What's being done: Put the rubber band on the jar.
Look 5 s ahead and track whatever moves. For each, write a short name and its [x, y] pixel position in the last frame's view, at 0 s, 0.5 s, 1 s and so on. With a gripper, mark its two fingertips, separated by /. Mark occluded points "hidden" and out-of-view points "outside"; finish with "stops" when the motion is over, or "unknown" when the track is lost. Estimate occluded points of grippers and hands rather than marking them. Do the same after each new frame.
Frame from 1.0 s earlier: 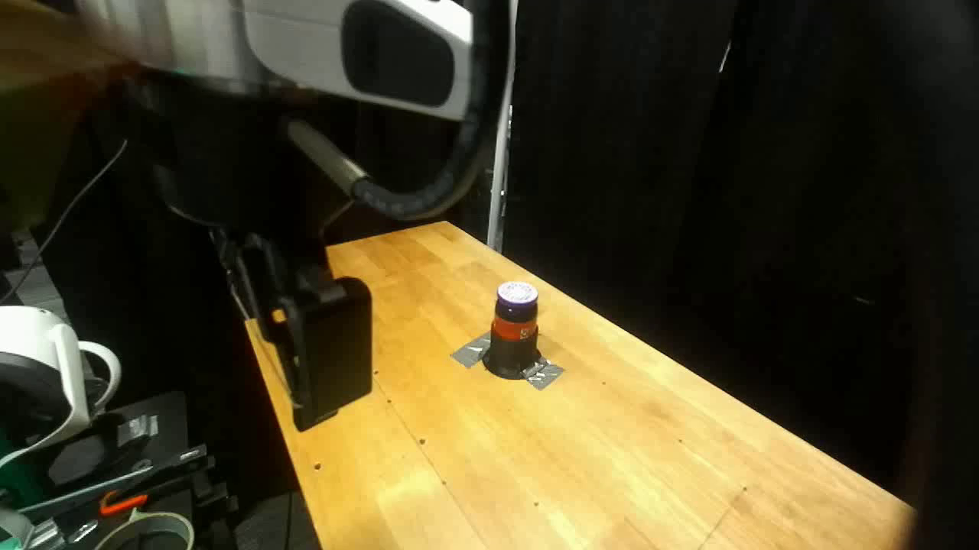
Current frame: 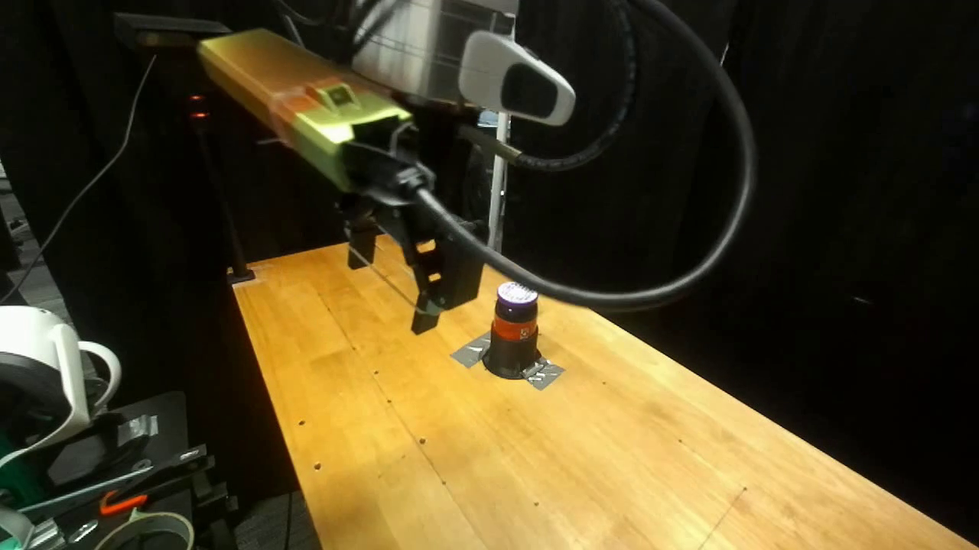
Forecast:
thin white rubber band: [392, 280] [472, 258] [506, 259] [524, 269] [524, 280] [520, 291] [515, 301] [509, 310] stops
gripper: [417, 333]/[357, 273] [510, 289]/[458, 252] [534, 282]/[488, 254] [547, 293]/[502, 269] [550, 303]/[506, 283] [533, 320]/[490, 296] [531, 328]/[486, 305] [527, 334]/[483, 312] [527, 337]/[485, 316] [515, 343]/[475, 321] [490, 349]/[468, 337]

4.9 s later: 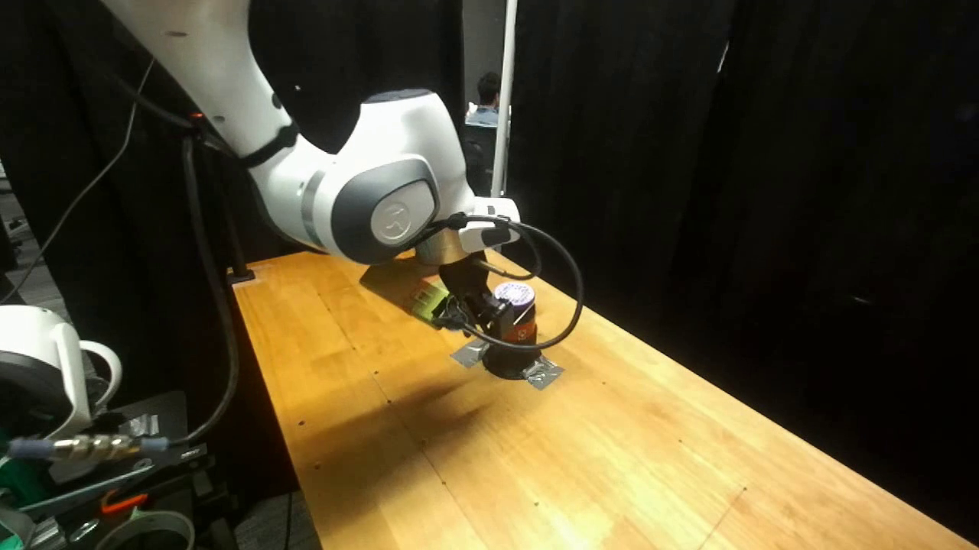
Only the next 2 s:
gripper: [497, 347]/[469, 332] [488, 343]/[482, 340] [463, 326]/[457, 322] [480, 310]/[474, 306] [498, 294]/[493, 291]

